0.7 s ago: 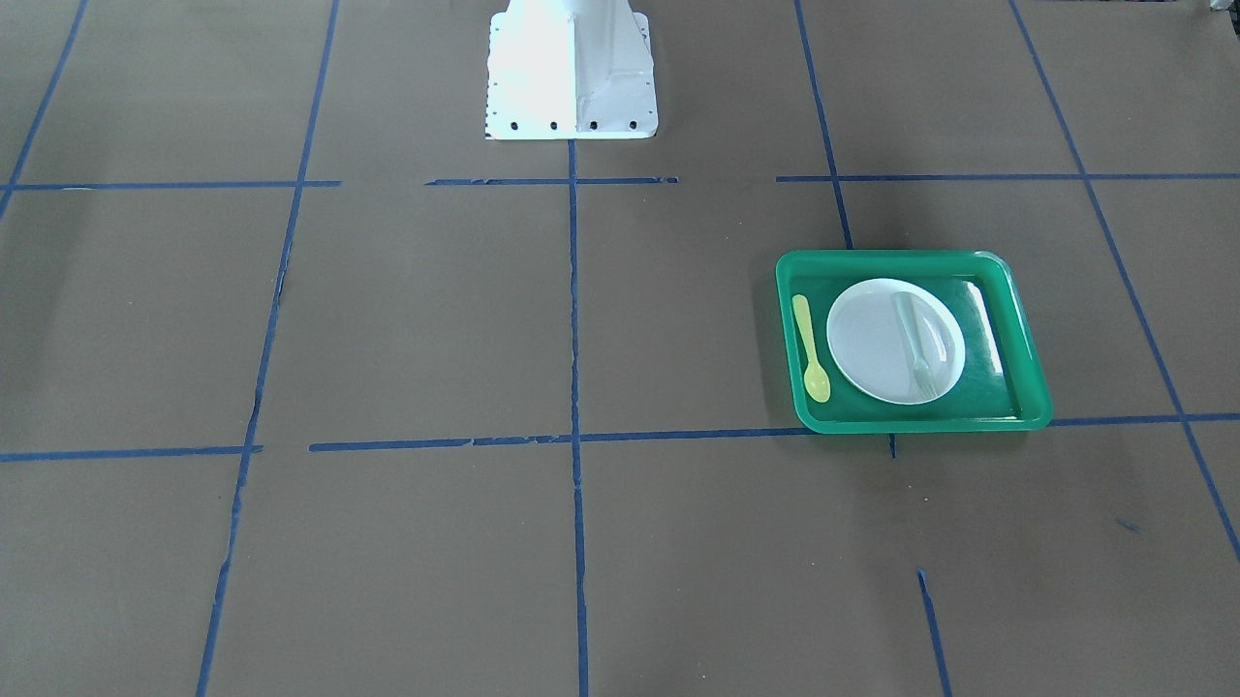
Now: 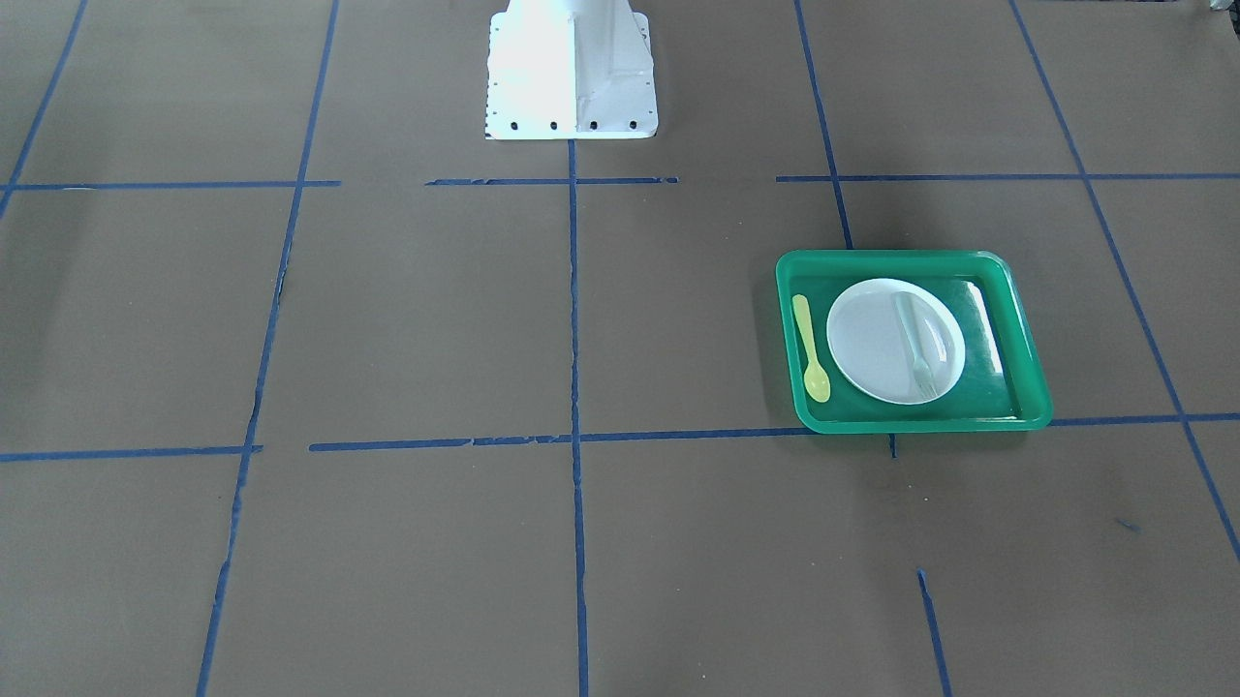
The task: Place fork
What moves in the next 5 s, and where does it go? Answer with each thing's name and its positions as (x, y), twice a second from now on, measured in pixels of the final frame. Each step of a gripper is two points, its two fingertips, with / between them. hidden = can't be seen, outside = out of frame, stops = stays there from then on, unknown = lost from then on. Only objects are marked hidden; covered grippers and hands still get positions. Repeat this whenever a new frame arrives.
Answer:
pale green plastic fork: (914, 339) (914, 339) (914, 339) (914, 339) (914, 339) (914, 341) (914, 344) (945, 347) (986, 343) (1006, 338) (1013, 342)
robot's left gripper: outside outside/(1173, 284) (1035, 310)/(968, 311) (945, 330)/(885, 331) (925, 331)/(873, 330) (914, 332)/(883, 332) (912, 333)/(894, 332) (921, 334)/(907, 334) (975, 316)/(960, 316) (1004, 317)/(989, 316) (1009, 325)/(995, 325)

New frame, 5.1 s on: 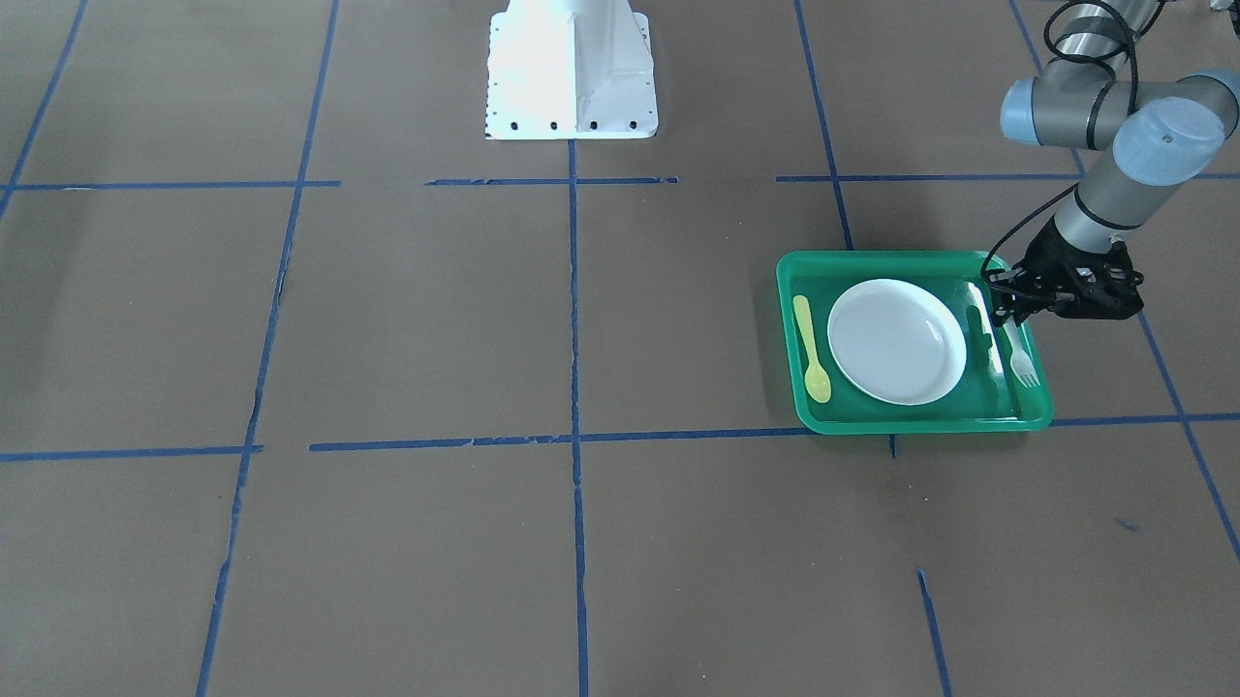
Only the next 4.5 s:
robot's left gripper: (1007, 326)/(993, 325) (1003, 327)/(989, 326) (1003, 329)/(985, 328) (1030, 318)/(967, 313) (1114, 309)/(1044, 298) outside/(1221, 282) outside outside outside outside

